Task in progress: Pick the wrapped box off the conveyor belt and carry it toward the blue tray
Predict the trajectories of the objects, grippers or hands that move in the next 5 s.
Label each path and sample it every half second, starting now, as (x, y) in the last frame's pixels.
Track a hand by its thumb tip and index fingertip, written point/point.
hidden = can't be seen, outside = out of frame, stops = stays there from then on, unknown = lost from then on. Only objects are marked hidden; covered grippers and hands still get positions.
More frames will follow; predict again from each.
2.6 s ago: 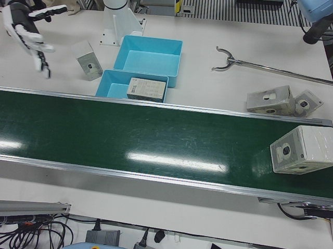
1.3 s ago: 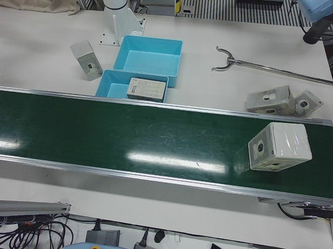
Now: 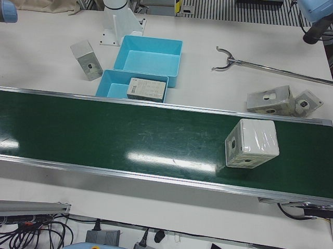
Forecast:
white plastic-wrapped box: (252, 143) (241, 142) (229, 141) (218, 139) (207, 138) (199, 137) (188, 136) (171, 134) (160, 132) (151, 131) (140, 130)

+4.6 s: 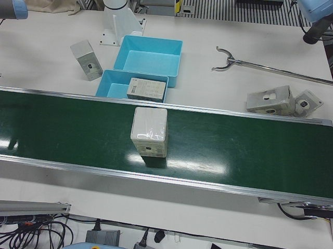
white plastic-wrapped box: (150, 131) (138, 130) (126, 129) (115, 128) (105, 127) (96, 125) (87, 124) (77, 123) (67, 122) (57, 121) (48, 120)
white five-fingered robot hand: outside outside outside outside outside (6, 76)/(0, 117) (9, 78)/(0, 119) (13, 80)/(0, 122) (17, 83)/(0, 127) (21, 89)/(0, 133) (25, 91)/(0, 136)

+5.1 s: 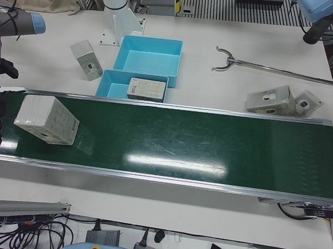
white plastic-wrapped box: (46, 119) (34, 118) (25, 117) (19, 117) (20, 110) (23, 97) (56, 62) (93, 33) (110, 29) (119, 29) (120, 33)
white box with crinkled wrapping: (306, 104) (313, 117) hidden hidden hidden hidden hidden hidden hidden (330, 156) (324, 154)
grey plastic-wrapped box: (271, 102) (278, 105) (283, 107) stops
white five-fingered robot hand: (26, 91)/(1, 136) (28, 91)/(2, 136) (30, 91)/(4, 136) (31, 91)/(6, 135) (27, 86)/(9, 123) (27, 74)/(14, 112) (58, 43)/(52, 75) (93, 16)/(93, 42) (111, 13)/(111, 36) (121, 11)/(123, 35) (122, 13)/(127, 41)

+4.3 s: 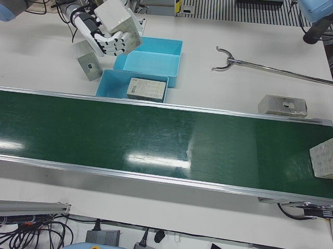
white plastic-wrapped box: (119, 27) (120, 31) (120, 35) (114, 57) (105, 83) stops
white box with crinkled wrapping: (332, 157) (327, 155) (322, 152) (313, 150) (303, 149) (292, 147) (283, 146) (275, 145) (260, 143) (246, 142) (236, 141)
white five-fingered robot hand: (121, 10)/(122, 33) (121, 12)/(125, 38) (122, 13)/(129, 44) (124, 15)/(130, 47) (127, 16)/(130, 47) (127, 16)/(130, 46) (127, 16)/(131, 46) (127, 16)/(130, 47) (127, 16)/(128, 50) (127, 16)/(127, 53) (127, 15)/(126, 54)

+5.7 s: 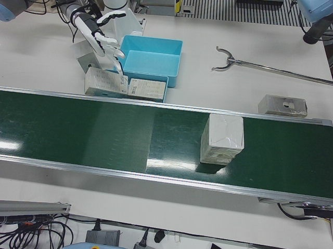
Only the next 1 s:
white box with crinkled wrapping: (222, 139) (212, 138) (201, 137)

